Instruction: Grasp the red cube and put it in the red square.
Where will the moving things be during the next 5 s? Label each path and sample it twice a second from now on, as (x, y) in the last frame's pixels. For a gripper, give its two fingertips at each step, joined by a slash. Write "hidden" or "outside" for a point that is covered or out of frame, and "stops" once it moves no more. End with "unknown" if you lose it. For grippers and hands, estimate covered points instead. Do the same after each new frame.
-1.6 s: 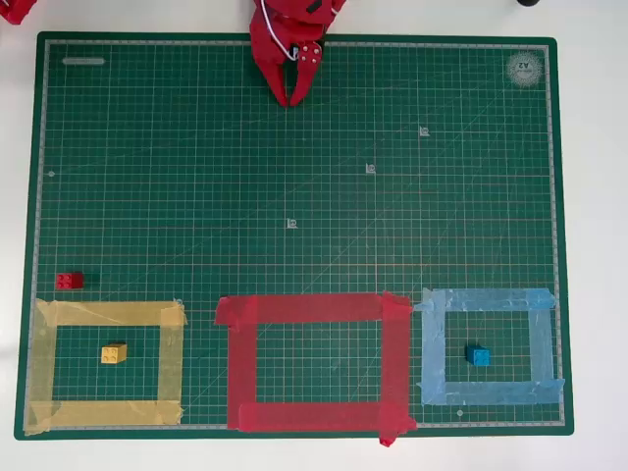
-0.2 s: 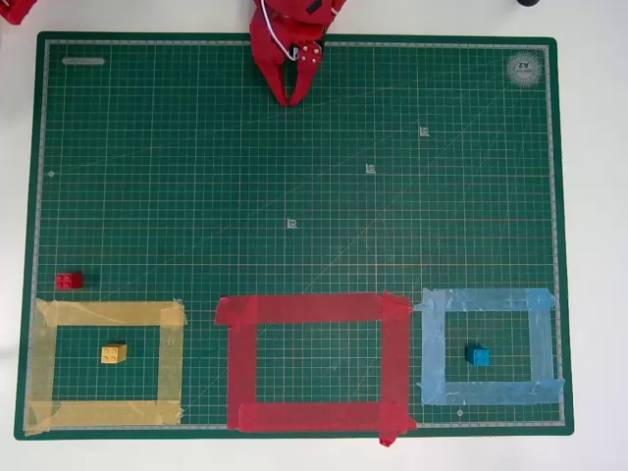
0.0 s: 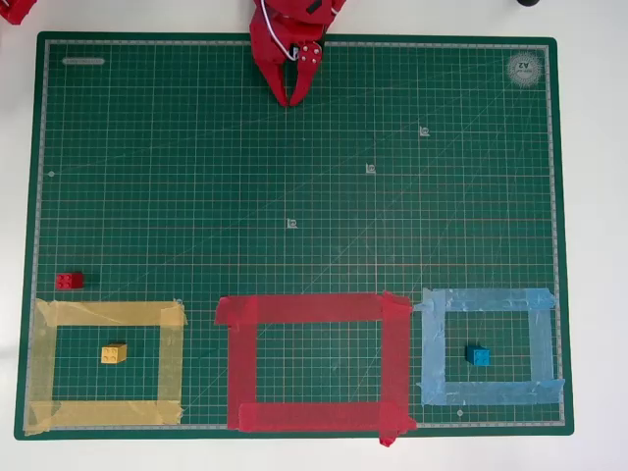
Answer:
gripper: (288, 106)/(289, 106) (287, 110)/(288, 110) (252, 162)/(253, 162) (151, 274)/(152, 274) (118, 264)/(118, 264) (74, 239)/(74, 239) (77, 238)/(85, 244) (82, 273)/(105, 289) (83, 273)/(108, 291) (79, 262)/(103, 280) (60, 263)/(87, 285)

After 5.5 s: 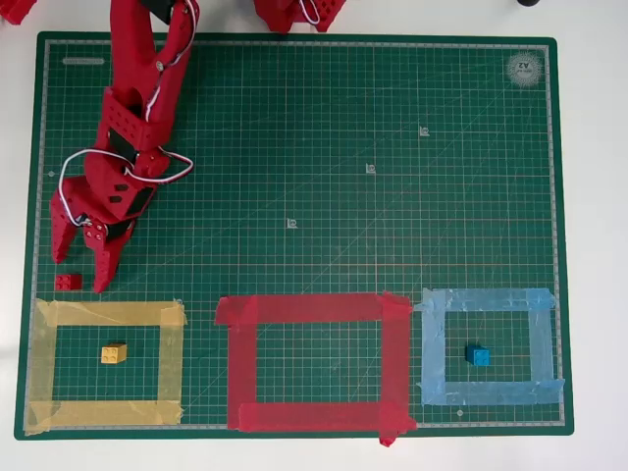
red cube: (68, 282) (68, 282) (68, 282) (68, 282) (65, 279) (80, 297) (159, 332) (235, 339) (255, 337) (275, 339) (299, 339)
gripper: (60, 266)/(93, 292) (52, 277)/(85, 304) (52, 282)/(81, 306) (52, 284)/(72, 301) (54, 284)/(60, 289) (67, 311)/(73, 315) (146, 359)/(154, 362) (237, 362)/(245, 364) (250, 357)/(257, 359) (271, 373)/(279, 373) (294, 362)/(303, 362)

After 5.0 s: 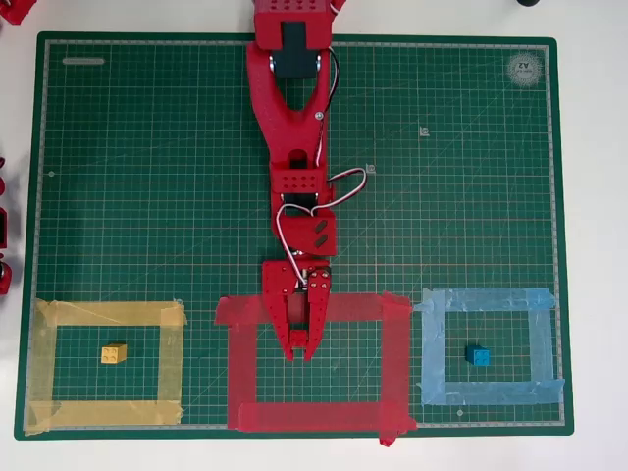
red cube: (299, 339) (311, 334) stops
gripper: (294, 362)/(303, 362) (308, 354)/(316, 354) (309, 354)/(316, 354) (309, 351)/(316, 351) (309, 351)/(316, 351) (308, 351)/(323, 351) (308, 362)/(331, 362) (306, 347)/(329, 347) (304, 304)/(306, 304) (303, 306)/(304, 307) (304, 319)/(305, 319)

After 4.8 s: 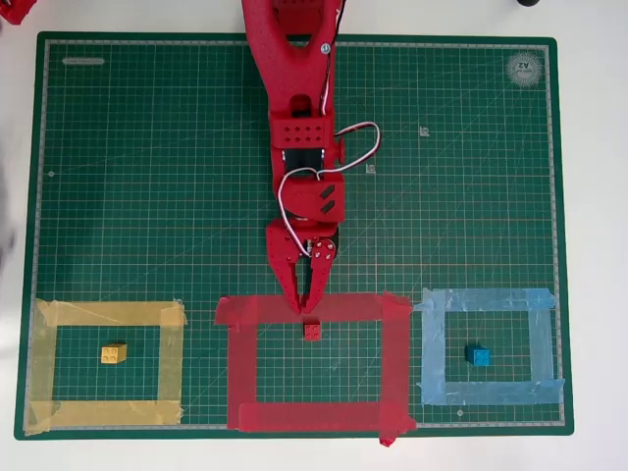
gripper: (303, 314)/(305, 314) (307, 327)/(308, 327) (308, 330)/(309, 330) (308, 336)/(309, 336) (300, 285)/(302, 286) (283, 179)/(284, 179) (284, 133)/(285, 133) (287, 107)/(288, 107) stops

